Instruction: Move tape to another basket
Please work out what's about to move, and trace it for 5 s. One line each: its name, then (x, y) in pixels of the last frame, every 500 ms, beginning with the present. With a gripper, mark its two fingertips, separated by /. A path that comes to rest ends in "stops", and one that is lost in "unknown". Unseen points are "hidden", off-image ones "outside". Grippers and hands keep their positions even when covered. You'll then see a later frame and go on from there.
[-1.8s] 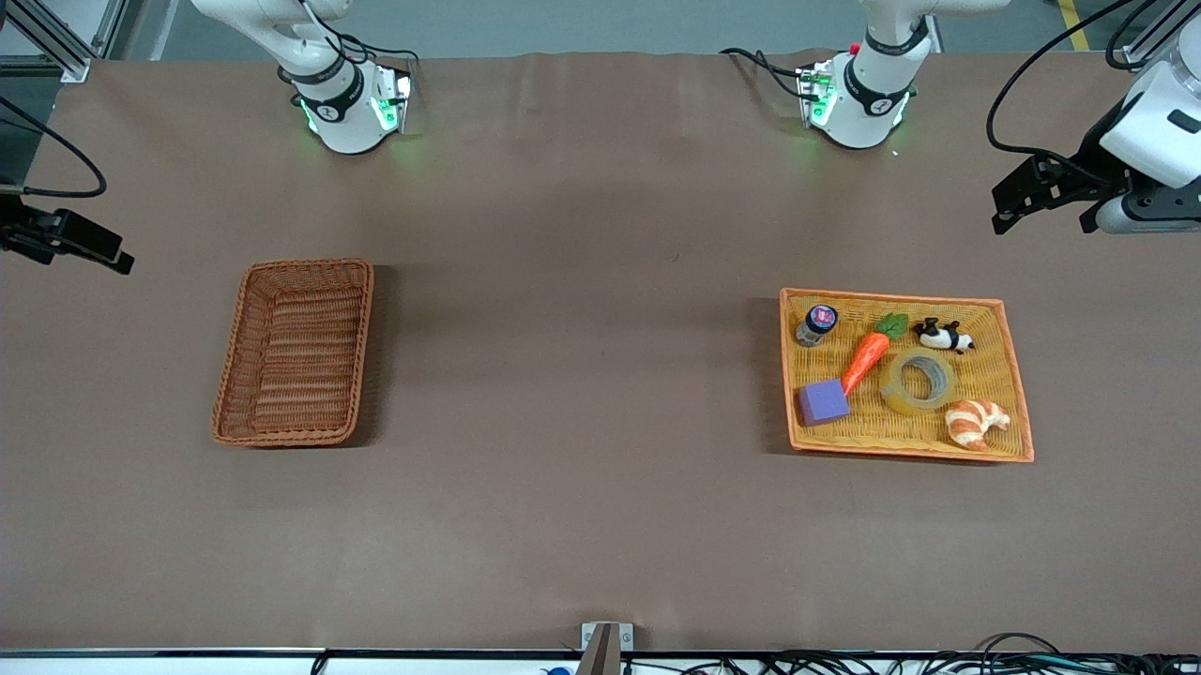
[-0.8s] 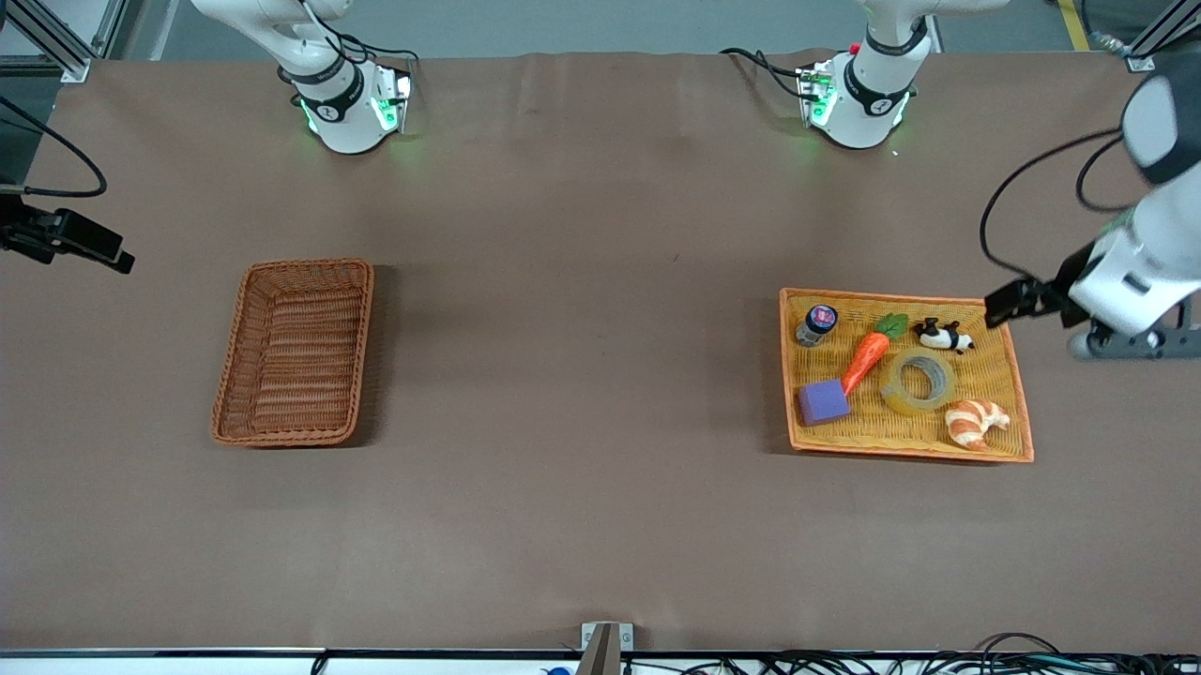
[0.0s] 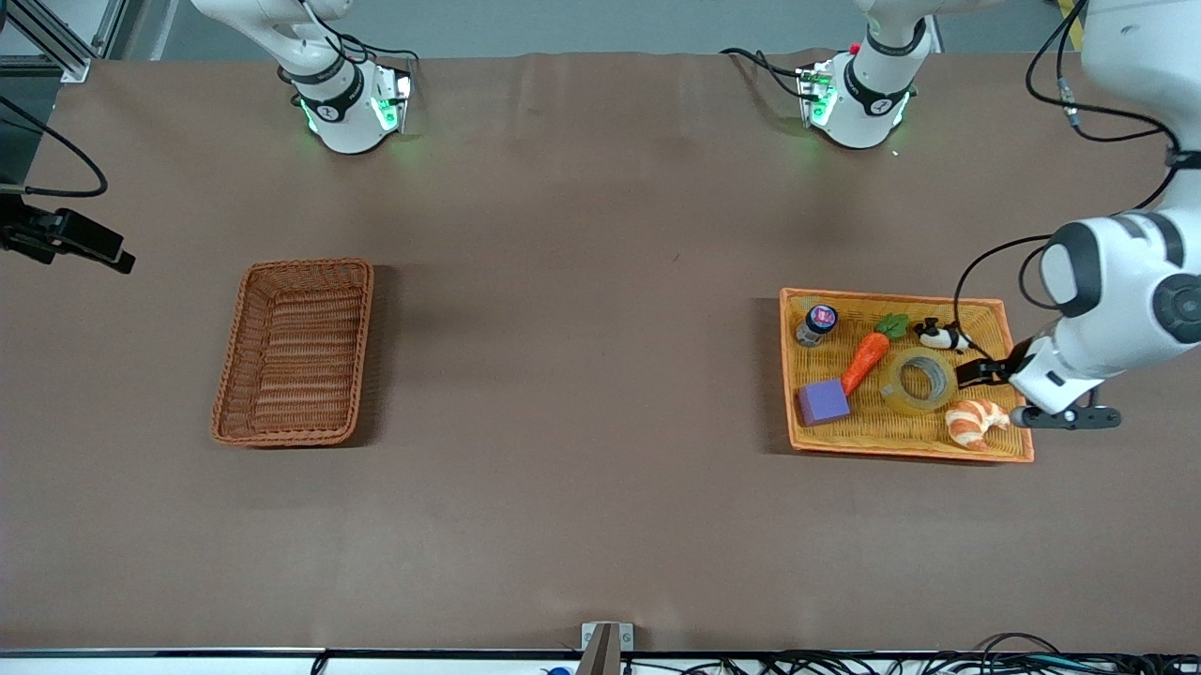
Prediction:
yellow tape roll: (918, 381) (915, 384) (910, 385) (869, 373) (712, 351) (596, 345) (562, 353) stops
robot's left gripper: (964, 384)/(1017, 384) (933, 384)/(967, 385) (938, 390)/(949, 390) (900, 377)/(914, 379) (734, 347)/(747, 347) (609, 339)/(621, 339) (575, 342)/(587, 342) (562, 360)/(606, 358) (718, 403)/(783, 392) (922, 360)/(1002, 353) (1005, 282)/(1092, 280)
robot's right gripper: (55, 257)/(128, 266) (57, 257)/(130, 266) (57, 257)/(130, 266) (58, 257)/(131, 266) (59, 258)/(132, 266) (61, 258)/(134, 266) (62, 258)/(136, 266) (74, 261)/(147, 268) (198, 296)/(269, 291) (372, 345)/(434, 341) (469, 372)/(522, 366)

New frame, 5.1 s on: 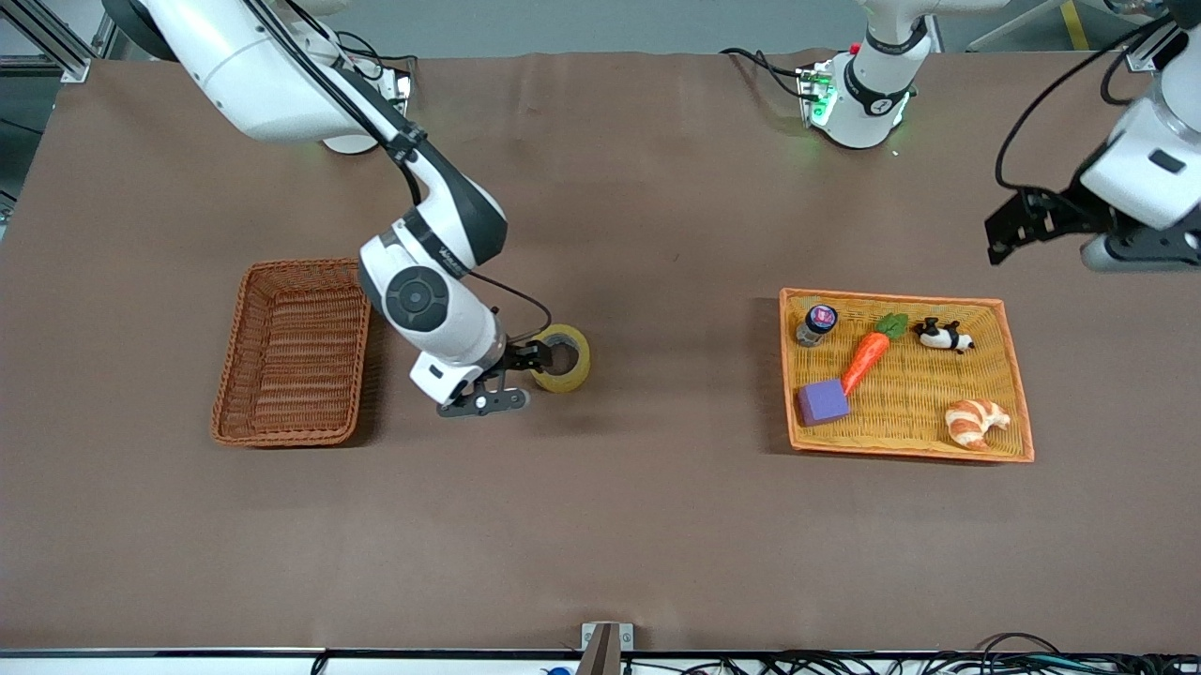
yellow tape roll: (559, 356) (559, 356) (559, 356) (559, 356) (559, 356) (551, 364) (496, 372) (345, 368) (228, 354) (270, 349) (284, 350)
robot's left gripper: (996, 260)/(1081, 260) (996, 222)/(1079, 223) (987, 233)/(1070, 235) stops
robot's right gripper: (484, 374)/(537, 367) (509, 363)/(557, 353) (511, 362)/(557, 351) (510, 367)/(551, 359) (515, 370)/(546, 364) (525, 370)/(536, 368) (474, 383)/(486, 383) (283, 377)/(297, 376) (189, 362)/(202, 361) (245, 355)/(256, 354) (269, 357)/(281, 355)

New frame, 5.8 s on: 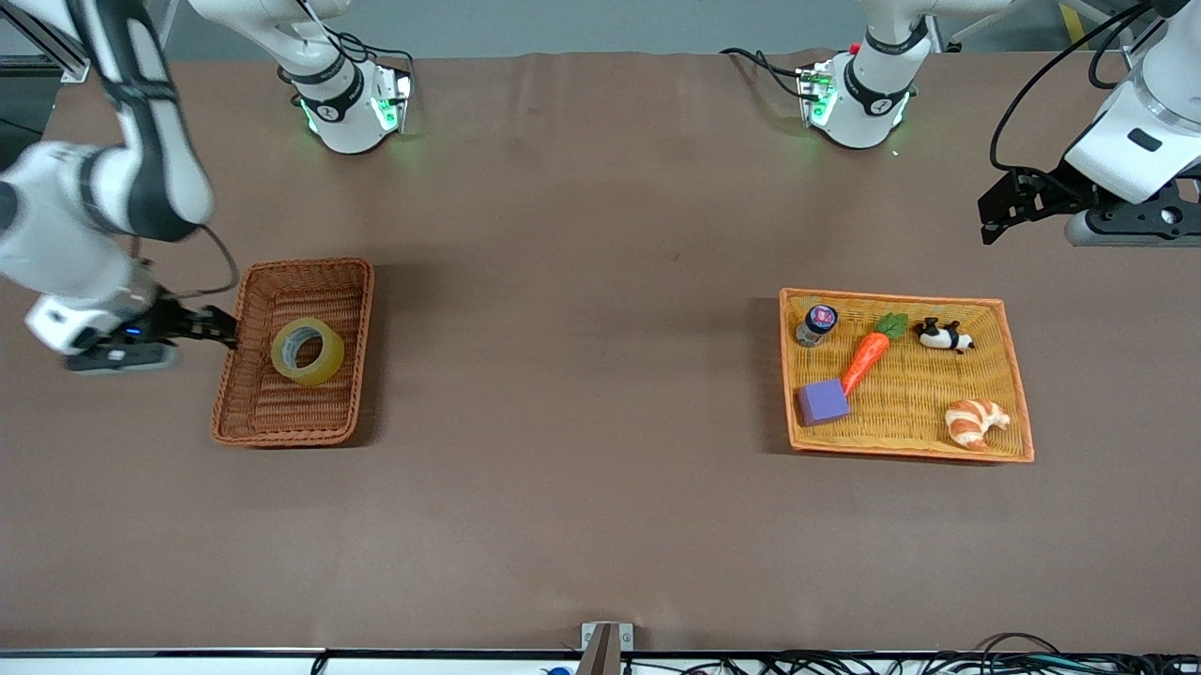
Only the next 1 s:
robot's right gripper: (178, 351)/(236, 345) (44, 305)/(116, 310) (12, 238)/(87, 253)

